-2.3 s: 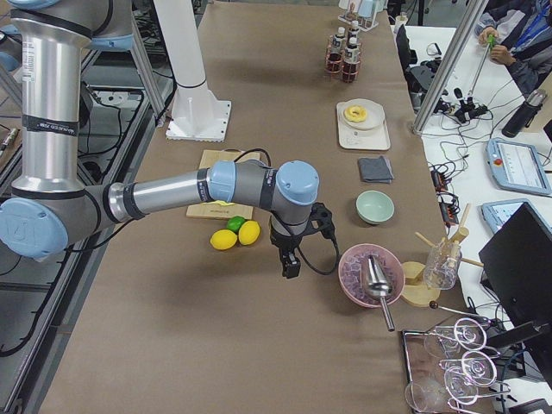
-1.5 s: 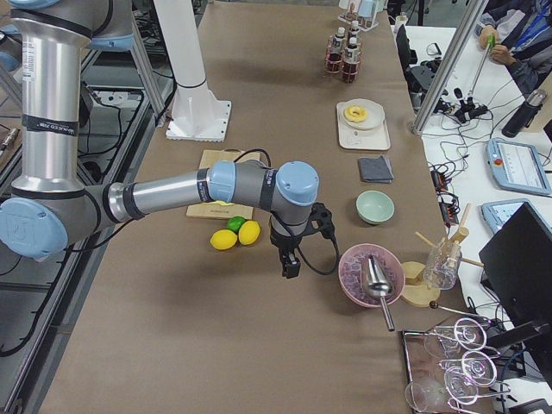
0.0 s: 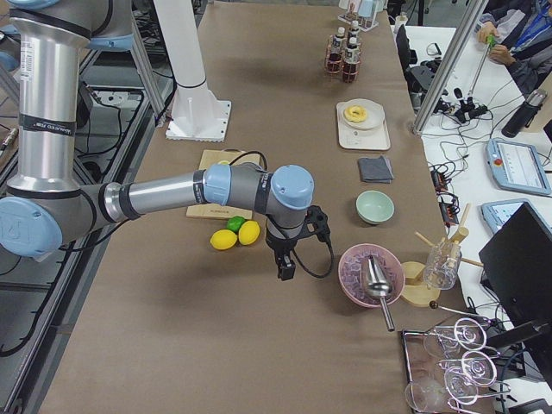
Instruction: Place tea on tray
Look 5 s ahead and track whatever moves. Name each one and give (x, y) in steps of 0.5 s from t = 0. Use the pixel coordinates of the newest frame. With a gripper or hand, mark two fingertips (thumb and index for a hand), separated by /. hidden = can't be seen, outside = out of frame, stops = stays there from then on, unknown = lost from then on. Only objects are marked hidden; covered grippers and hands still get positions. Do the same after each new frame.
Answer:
tea bottle with white cap: (336, 52) (336, 52) (336, 52) (336, 52) (336, 52) (336, 52) (336, 52) (336, 52) (336, 49) (338, 42) (337, 34)
hand on the left: (494, 35)/(485, 41) (491, 37)/(482, 42) (488, 39)/(479, 43) (487, 40)/(476, 44) (487, 41)/(475, 45) (487, 42)/(474, 47) outside outside outside outside outside
robot's left gripper: outside (317, 3)/(313, 9) (326, 15)/(322, 23) (333, 28)/(329, 37) (337, 29)/(332, 38) (339, 28)/(335, 36) (340, 30)/(337, 37) (341, 30)/(338, 37) (342, 31)/(340, 36) (344, 29)/(342, 32) (348, 11)/(347, 14)
robot's right gripper: (272, 246)/(282, 275) (270, 246)/(279, 275) (270, 245)/(279, 274) (269, 241)/(279, 270) (263, 236)/(273, 265) (261, 237)/(270, 266) (261, 237)/(270, 266) stops

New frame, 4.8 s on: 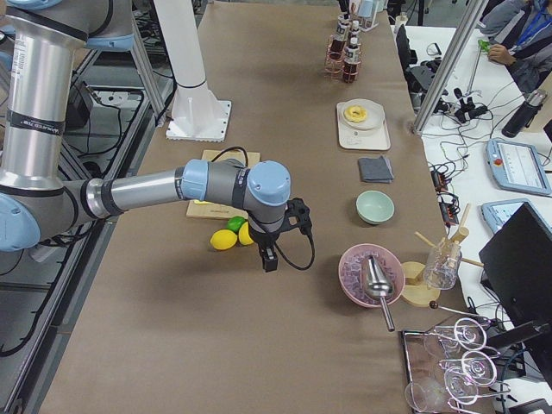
tea bottle with white cap: (339, 39) (335, 28) (330, 22) (316, 57) (293, 90) (283, 104) stops
hand on the left: outside outside outside outside (511, 7)/(515, 9) (499, 15)/(499, 19) (490, 26)/(484, 31) (486, 37)/(477, 43) stops
robot's left gripper: (346, 21)/(345, 24) outside outside (324, 31)/(323, 34) (299, 69)/(298, 73) (285, 84)/(284, 89) (284, 86)/(282, 91) (286, 78)/(281, 89) (307, 63)/(302, 73) (316, 44)/(312, 52) (314, 29)/(311, 37)
robot's right gripper: (258, 237)/(267, 266) (256, 237)/(265, 266) (257, 233)/(265, 263) (258, 230)/(267, 260) (260, 229)/(269, 258) (260, 228)/(269, 258) (264, 225)/(274, 254) (294, 182)/(299, 208) (296, 120)/(296, 140) (278, 75)/(276, 92) (271, 69)/(269, 84)

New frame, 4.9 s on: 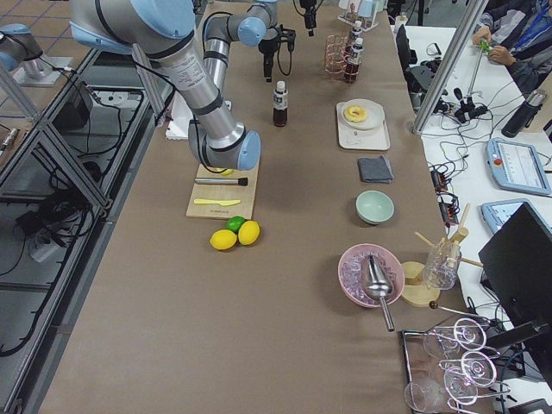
tea bottle with white cap: (280, 105) (280, 105) (280, 105) (280, 105) (287, 104) (297, 103) (317, 105) (361, 117) (365, 120) (366, 122) (367, 124)
robot's left gripper: (314, 31)/(311, 40) (313, 25)/(310, 33) (312, 24)/(309, 31) (311, 24)/(309, 32) (311, 24)/(309, 32) (313, 22)/(311, 30) (315, 12)/(313, 21) stops
robot's right gripper: (271, 68)/(269, 83) (272, 76)/(271, 89) (276, 81)/(276, 93) (281, 82)/(282, 93) (282, 86)/(282, 91) (294, 81)/(294, 86) (336, 82)/(337, 87) (368, 95)/(369, 100) (375, 101)/(376, 106) stops

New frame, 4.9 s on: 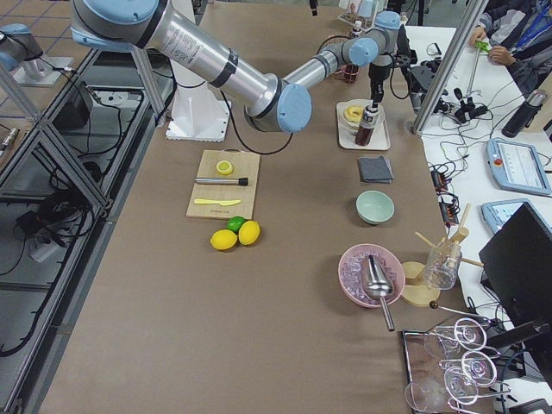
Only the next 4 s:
green-handled reacher tool: (475, 67) (475, 67) (475, 67) (475, 66) (474, 65) (474, 64) (472, 62) (470, 59) (469, 58)
robot's left gripper: (316, 10)/(315, 18) (316, 6)/(316, 15) outside outside outside stops
robot's right gripper: (373, 102)/(374, 108) (379, 87)/(382, 103) (359, 106)/(366, 124) (324, 155)/(333, 176) (301, 196)/(311, 220) (289, 215)/(299, 241) (285, 226)/(296, 253) (285, 232)/(295, 260) (285, 232)/(295, 260)

